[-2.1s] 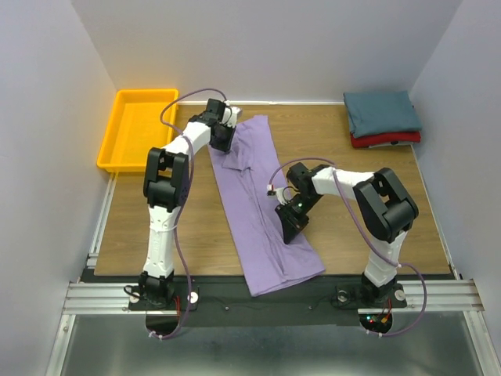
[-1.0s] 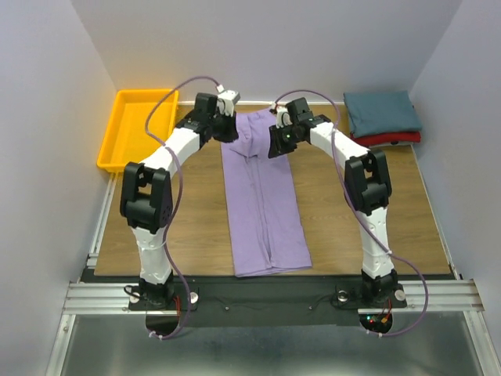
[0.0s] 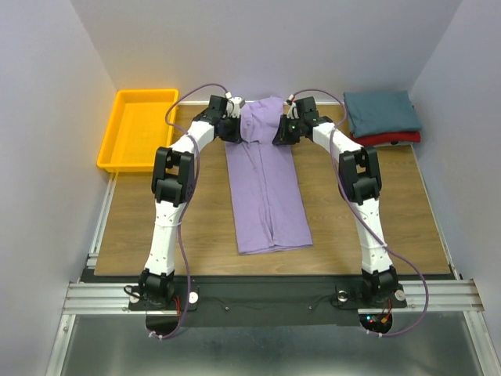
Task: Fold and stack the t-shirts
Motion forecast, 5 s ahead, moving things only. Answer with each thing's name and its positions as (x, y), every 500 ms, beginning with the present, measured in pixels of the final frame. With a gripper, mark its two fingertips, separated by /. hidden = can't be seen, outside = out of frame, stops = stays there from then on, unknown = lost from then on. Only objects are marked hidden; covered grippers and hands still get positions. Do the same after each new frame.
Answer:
robot's left gripper: (240, 140)/(240, 140) (232, 138)/(232, 138) (229, 138)/(231, 138) (229, 145)/(233, 146) (237, 145)/(240, 146) (227, 144)/(236, 149) (208, 146)/(224, 166) (207, 171)/(217, 194) (231, 237)/(226, 257) (240, 252)/(235, 264) (239, 246)/(233, 263)
robot's right gripper: (276, 142)/(278, 143) (272, 142)/(275, 143) (280, 154)/(287, 154) (289, 188)/(293, 188) (278, 195)/(281, 194) (287, 195)/(296, 191) (293, 231)/(295, 227) (283, 245)/(286, 237) (300, 246)/(300, 227) (303, 266)/(298, 251) (294, 257)/(294, 255)

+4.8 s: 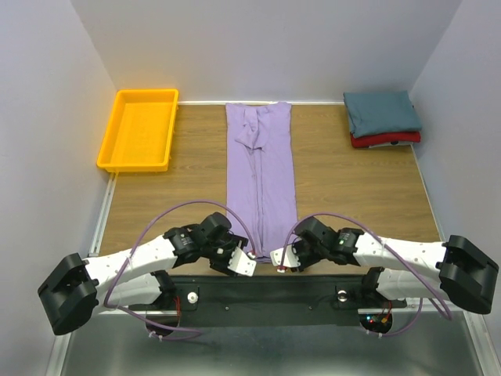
purple t-shirt: (261, 186) (261, 186) (261, 186) (261, 183) (261, 168) (260, 163) (260, 157) (260, 153) stops
robot's left gripper: (240, 246)/(234, 264) (234, 257)/(230, 263) (234, 260)/(231, 265) (237, 254)/(237, 254) (233, 222)/(233, 222) (231, 193)/(231, 193) (232, 162)/(232, 162) (233, 152)/(233, 152) (224, 138)/(226, 147) (230, 182)/(231, 191) (231, 196)/(231, 206)
robot's right gripper: (295, 258)/(293, 252) (294, 256)/(294, 256) (294, 256)/(294, 256) (296, 250)/(296, 250) (297, 222)/(297, 222) (293, 195)/(293, 195) (290, 167)/(290, 167) (289, 157)/(289, 157) (290, 149)/(293, 135) (291, 196)/(292, 183) (290, 203)/(290, 194)

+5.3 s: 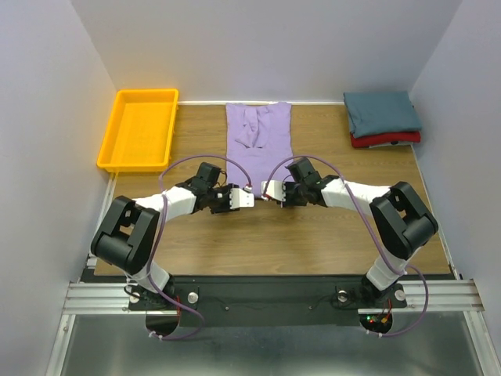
purple t-shirt: (260, 152) (260, 152) (260, 159) (261, 176) (264, 200) (265, 197) (264, 199) (271, 226) stops
robot's left gripper: (231, 199)/(231, 207) (232, 198)/(232, 198) (234, 199)/(234, 199) (237, 225)/(237, 225) (234, 237)/(234, 237) (228, 181)/(228, 181) (228, 179)/(228, 179) (234, 210)/(234, 210) (235, 190)/(236, 200) (261, 201)/(262, 210) (265, 209)/(266, 215)
robot's right gripper: (289, 199)/(289, 196) (290, 197)/(290, 197) (292, 194)/(292, 194) (297, 212)/(297, 212) (303, 215)/(303, 215) (301, 179)/(301, 179) (291, 177)/(291, 177) (299, 206)/(299, 206) (291, 178)/(294, 170) (268, 183)/(272, 179) (263, 193)/(265, 191)

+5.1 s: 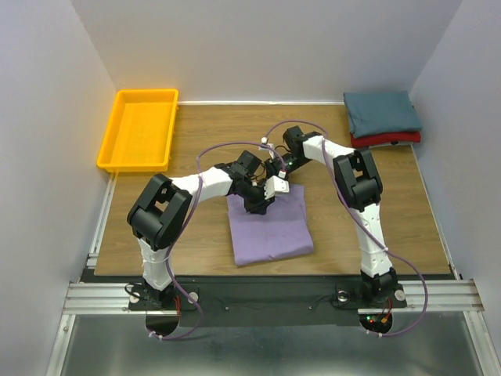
purple t-shirt: (269, 226) (270, 223) (269, 219) (268, 216) stops
robot's left gripper: (266, 210)/(266, 214) (268, 204)/(268, 204) (266, 184)/(266, 184) (265, 184)/(265, 184) (242, 163)/(246, 170) (239, 189)/(242, 192) (239, 193)/(243, 196) (239, 194)/(241, 196) (238, 193)/(239, 194) (231, 185)/(235, 188) (229, 192)/(235, 195)
robot's right gripper: (263, 196)/(265, 194) (264, 201)/(264, 201) (263, 201)/(264, 201) (271, 180)/(274, 177) (298, 170)/(303, 168) (293, 182)/(298, 182) (289, 185)/(294, 185) (291, 188)/(291, 188) (298, 182)/(298, 182) (299, 190)/(299, 190) (298, 190)/(298, 190)

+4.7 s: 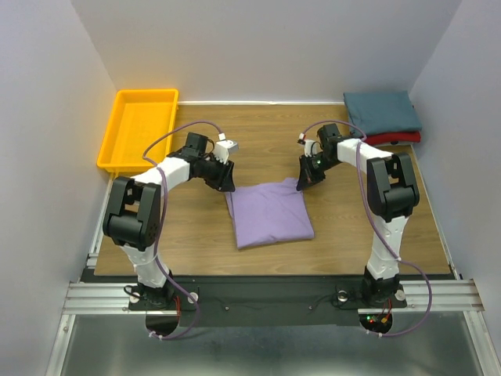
purple t-shirt: (269, 214) (269, 214) (269, 214) (269, 214) (267, 213) (264, 209) (263, 204) (263, 199) (265, 192) (266, 185) (265, 181)
robot's left gripper: (230, 186)/(235, 190) (230, 191)/(236, 195) (234, 190)/(238, 192) (236, 190)/(236, 190) (229, 189)/(229, 189) (228, 188)/(228, 188) (218, 168)/(224, 171) (254, 180)/(256, 180) (248, 168)/(249, 168) (254, 174)/(256, 175) (246, 192)/(248, 192)
robot's right gripper: (299, 190)/(299, 190) (298, 190)/(298, 190) (298, 189)/(298, 189) (297, 189)/(297, 189) (297, 190)/(297, 190) (296, 188)/(296, 188) (292, 171)/(300, 170) (273, 176)/(273, 176) (274, 171)/(274, 171) (271, 180)/(273, 181) (280, 197)/(281, 197)

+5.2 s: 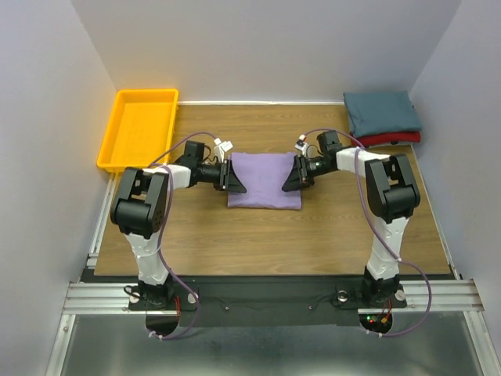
robot's left gripper: (246, 190)/(247, 190) (254, 205)/(255, 205) (238, 202)/(240, 202) (267, 173)/(274, 192) (289, 153)/(293, 180) (296, 193)/(292, 210) (301, 202)/(299, 208) (301, 204)/(299, 211) (300, 204)/(300, 204) (305, 196)/(305, 196) (317, 182)/(317, 182)
robot's right gripper: (281, 190)/(283, 190) (277, 213)/(278, 214) (289, 212)/(291, 213) (310, 191)/(324, 187) (320, 174)/(342, 168) (321, 178)/(342, 179) (316, 186)/(334, 193) (316, 186)/(331, 193) (314, 184)/(328, 193) (310, 173)/(318, 187) (301, 167)/(306, 180)

